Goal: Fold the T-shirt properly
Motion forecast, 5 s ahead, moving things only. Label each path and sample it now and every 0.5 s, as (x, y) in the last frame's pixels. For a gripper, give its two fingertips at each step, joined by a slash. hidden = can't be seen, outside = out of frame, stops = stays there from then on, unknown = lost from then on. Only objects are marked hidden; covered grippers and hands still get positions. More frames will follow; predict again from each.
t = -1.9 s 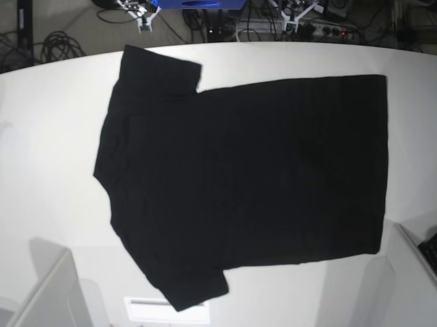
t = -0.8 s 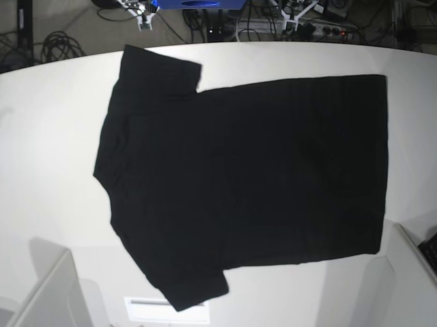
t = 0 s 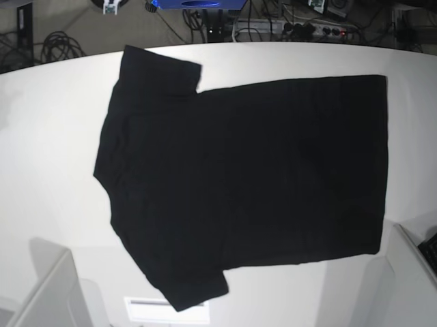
black T-shirt: (237, 174) (237, 174) (237, 174) (237, 174) (237, 174) (237, 174) (237, 174) (237, 174) (237, 174) (238, 170) (238, 157)
robot's left gripper: outside (315, 13)/(315, 13) (356, 43)/(356, 43) (378, 53)/(378, 53) (378, 71)/(368, 71) (404, 68)/(396, 71) (408, 65)/(396, 71) (390, 83)/(380, 90) (379, 91)/(374, 95) (378, 85)/(378, 85) (382, 76)/(381, 77)
robot's right gripper: outside (101, 7)/(101, 7) (64, 60)/(62, 59) (108, 94)/(92, 91) (121, 91)/(106, 86) (139, 95)/(126, 91) (134, 89)/(133, 89) (134, 89)/(134, 89) (134, 89)/(134, 89) (132, 82)/(132, 82) (129, 75)/(128, 75)

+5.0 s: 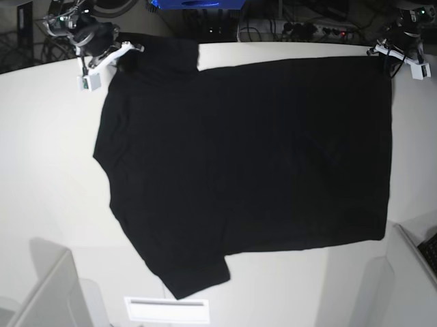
black T-shirt: (238, 157) (239, 159) (241, 165) (244, 178) (246, 185) stops
robot's left gripper: (382, 75)/(381, 75) (374, 87)/(373, 87) (378, 107)/(377, 108) (392, 120)/(392, 120) (391, 125)/(391, 126) (393, 134)/(393, 134) (393, 139)/(393, 139) (402, 137)/(393, 147) (415, 122)/(401, 135) (406, 95)/(392, 107) (400, 100)/(388, 113)
robot's right gripper: (129, 74)/(128, 74) (140, 107)/(140, 107) (139, 137)/(139, 137) (146, 158)/(146, 158) (150, 187)/(150, 187) (154, 197)/(154, 197) (149, 199)/(149, 199) (150, 204)/(141, 200) (109, 194)/(100, 186) (111, 145)/(100, 132) (113, 156)/(103, 142)

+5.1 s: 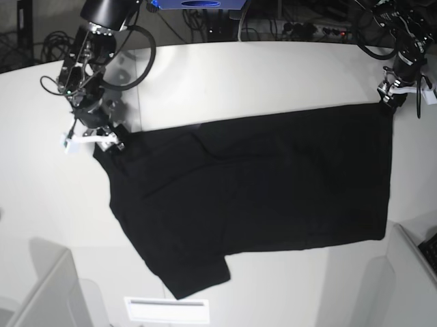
black T-shirt: (244, 187) (244, 187) (244, 187) (242, 174) (241, 158) (240, 145) (239, 141) (238, 136) (238, 136) (237, 134) (236, 133)
grey cloth: hidden (5, 211) (10, 185) stops
robot's left gripper: (397, 103)/(386, 116) (388, 120)/(379, 133) (380, 123)/(379, 124) (382, 116)/(382, 117) (385, 99)/(385, 99) (386, 84)/(385, 84) (386, 81)/(385, 82) (386, 78)/(386, 79) (413, 62)/(393, 76) outside/(418, 83) (411, 95)/(411, 95)
robot's right gripper: (114, 156)/(104, 142) (116, 160)/(106, 146) (111, 152)/(110, 152) (105, 138)/(105, 137) (105, 111)/(105, 110) (104, 91)/(103, 90) (103, 80)/(102, 80) (103, 78)/(102, 78) (104, 82)/(96, 72) (78, 80)/(70, 69) (91, 152)/(79, 143)

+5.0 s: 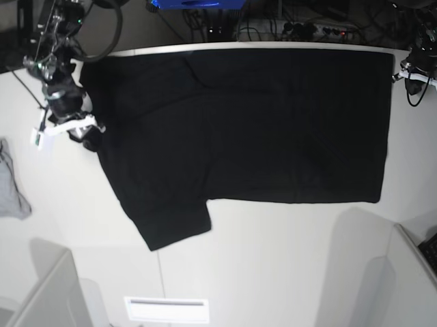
robot's left gripper: (411, 95)/(411, 95) (411, 98)/(411, 98) (412, 97)/(412, 97) (412, 97)/(411, 97) (435, 119)/(415, 130) (413, 180)/(390, 187) (392, 200)/(370, 207) (376, 204)/(357, 209) (367, 197)/(366, 197) (367, 197)/(366, 197) (381, 191)/(380, 191)
robot's right gripper: (91, 152)/(79, 143) (113, 215)/(97, 204) (129, 226)/(110, 218) (145, 223)/(129, 219) (137, 219)/(136, 219) (138, 220)/(138, 220) (138, 220)/(138, 220) (138, 220)/(138, 220) (138, 222)/(137, 222) (135, 224)/(135, 224) (130, 220)/(129, 220)

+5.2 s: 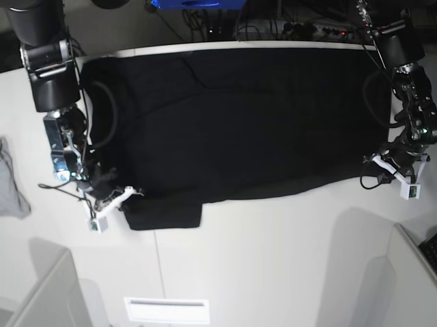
black T-shirt: (234, 128) (232, 119) (233, 112) (234, 108) (236, 104) (237, 100) (238, 97) stops
robot's left gripper: (381, 184)/(380, 185) (385, 167)/(384, 167) (378, 149)/(377, 149) (370, 144)/(369, 144) (379, 141)/(377, 141) (382, 127)/(381, 127) (386, 116)/(385, 116) (385, 106)/(384, 106) (385, 104)/(384, 104) (403, 107)/(378, 103) (387, 93)/(387, 93)
robot's right gripper: (128, 214)/(128, 214) (123, 203)/(123, 203) (117, 186)/(117, 185) (121, 167)/(120, 167) (115, 160)/(115, 160) (110, 140)/(109, 139) (115, 127)/(115, 127) (107, 117)/(106, 117) (107, 111)/(107, 111) (102, 111)/(87, 107) (121, 119)/(121, 119)

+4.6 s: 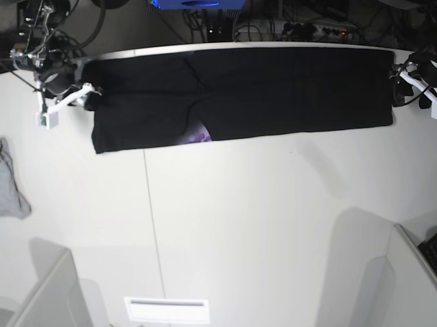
black T-shirt: (238, 96) (238, 96) (236, 127) (241, 147) (242, 146) (242, 146) (242, 146) (268, 141) (259, 142) (249, 143) (242, 144)
robot's left gripper: (415, 108)/(391, 106) (381, 93)/(381, 93) (374, 122)/(374, 122) (378, 142)/(378, 142) (407, 144)/(399, 146) (405, 128)/(383, 137) (388, 134)/(378, 138) (407, 132)/(405, 133) (396, 138)/(394, 138) (345, 144)/(342, 144) (307, 147)/(304, 146)
robot's right gripper: (94, 114)/(79, 109) (127, 112)/(127, 112) (122, 138)/(122, 138) (119, 170)/(119, 170) (142, 178)/(142, 178) (154, 173)/(154, 173) (156, 168)/(156, 168) (156, 153)/(156, 153) stops

